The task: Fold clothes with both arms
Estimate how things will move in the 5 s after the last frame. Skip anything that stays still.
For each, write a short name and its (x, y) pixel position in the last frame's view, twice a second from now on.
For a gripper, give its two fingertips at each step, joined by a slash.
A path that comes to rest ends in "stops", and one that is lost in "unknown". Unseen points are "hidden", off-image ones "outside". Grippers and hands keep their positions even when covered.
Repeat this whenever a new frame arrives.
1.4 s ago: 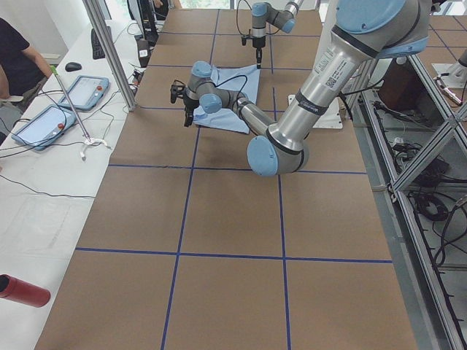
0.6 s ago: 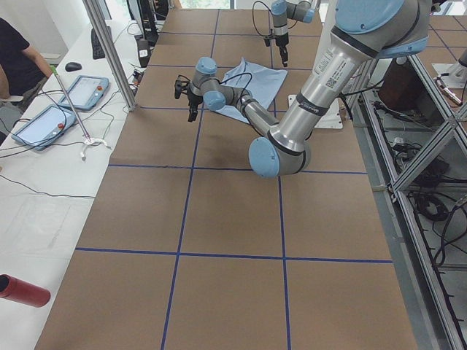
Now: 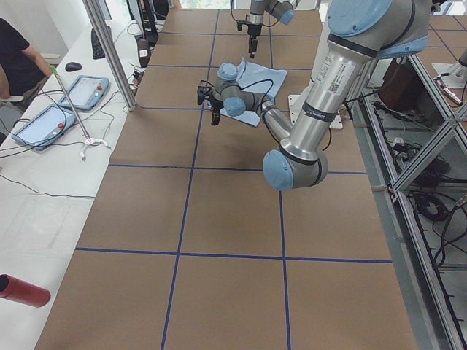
light blue cloth: (247, 90) (247, 90) (247, 90) (246, 90) (246, 90) (246, 90) (241, 95) (231, 100) (219, 106) (208, 111) (206, 112)
robot's left gripper: (211, 124)/(211, 110) (241, 124)/(236, 111) (258, 127)/(250, 115) (259, 128)/(251, 118) (256, 128)/(250, 121) (254, 124)/(253, 122) (240, 123)/(239, 123) (208, 127)/(208, 127) (177, 130)/(177, 130) (164, 120)/(164, 119) (160, 116)/(160, 115)
robot's right gripper: (253, 60)/(251, 56) (240, 59)/(240, 53) (236, 59)/(237, 52) (234, 58)/(235, 52) stops

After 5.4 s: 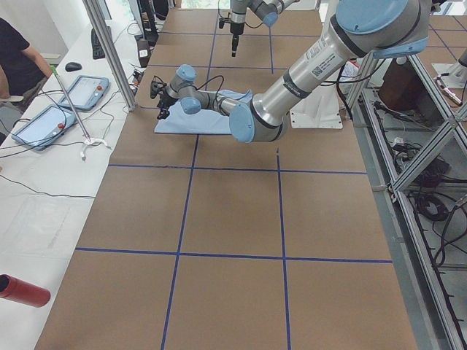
light blue cloth: (205, 112) (205, 112) (205, 112) (205, 112) (205, 112) (205, 112) (205, 112) (205, 112) (206, 112) (208, 111) (215, 105)
robot's left gripper: (158, 118)/(158, 108) (165, 122)/(166, 108) (178, 121)/(179, 106) (184, 123)/(185, 109) (186, 124)/(186, 109) (189, 124)/(189, 110) (189, 124)/(189, 110) (189, 124)/(190, 110) (191, 124)/(192, 110) stops
robot's right gripper: (234, 59)/(235, 53) (235, 72)/(234, 63) (239, 87)/(237, 77) (247, 98)/(241, 89) (247, 101)/(242, 94) (246, 100)/(242, 95) (245, 99)/(243, 96) (244, 97)/(244, 97) (243, 92)/(243, 92) (249, 79)/(249, 79) (247, 76)/(245, 71)

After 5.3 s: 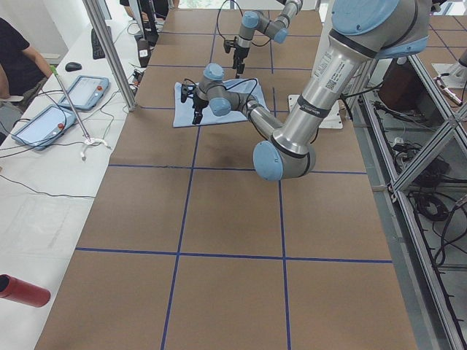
robot's left gripper: (194, 124)/(194, 109) (194, 122)/(194, 107) (194, 118)/(194, 103) (194, 117)/(195, 102) (194, 116)/(195, 101) stops
robot's right gripper: (239, 79)/(236, 71) (218, 87)/(215, 77) (214, 88)/(211, 78) (214, 87)/(211, 78) (215, 88)/(212, 78) (216, 88)/(212, 78) (216, 88)/(213, 79) (213, 83)/(210, 74) (209, 78)/(206, 69) (199, 85)/(196, 75) (196, 90)/(193, 80)

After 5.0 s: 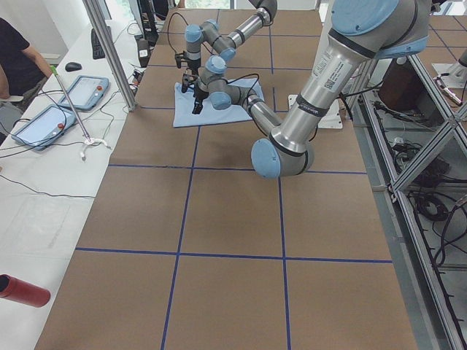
robot's left gripper: (194, 113)/(195, 98) (194, 113)/(195, 98) (194, 113)/(195, 98) (194, 112)/(195, 97) (199, 111)/(199, 95) (240, 112)/(234, 98) (269, 115)/(260, 103) (272, 118)/(263, 107) stops
robot's right gripper: (196, 90)/(193, 80) (196, 91)/(193, 81) (193, 86)/(191, 76) (189, 82)/(187, 72) (191, 80)/(188, 71) (213, 68)/(212, 62) (225, 63)/(225, 58) stops

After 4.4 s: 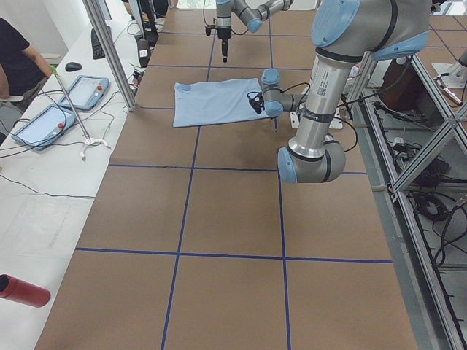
robot's left gripper: (272, 118)/(264, 109) (271, 118)/(265, 110) (268, 115)/(266, 112) (267, 114)/(266, 113) (264, 111)/(263, 111) stops
robot's right gripper: (225, 64)/(226, 59) (226, 64)/(226, 59) (226, 64)/(226, 59) (226, 66)/(227, 60) (230, 70)/(231, 64) (244, 81)/(248, 75) (254, 90)/(260, 83) (256, 91)/(261, 84) (257, 93)/(263, 85) (259, 93)/(262, 88) (259, 90)/(259, 90)

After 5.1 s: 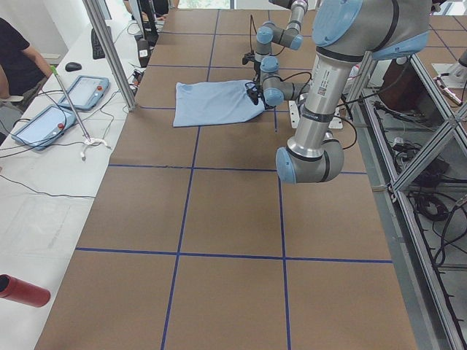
light blue cloth: (219, 103) (226, 104) (233, 105) (240, 106) (235, 108) (231, 108) (227, 108) stops
robot's left gripper: (266, 109)/(266, 108) (267, 109)/(266, 109) (281, 102)/(281, 102) (284, 98)/(284, 98) (260, 102)/(260, 101) (232, 105)/(231, 105) (199, 121)/(197, 116) (192, 125)/(188, 111) (199, 126)/(195, 111) stops
robot's right gripper: (258, 90)/(258, 90) (257, 89)/(258, 89) (271, 81)/(271, 81) (276, 82)/(277, 82) (252, 83)/(252, 83) (228, 85)/(228, 85) (205, 88)/(208, 86) (194, 83)/(203, 77) (209, 86)/(216, 78) (220, 95)/(224, 84) (215, 92)/(217, 81)

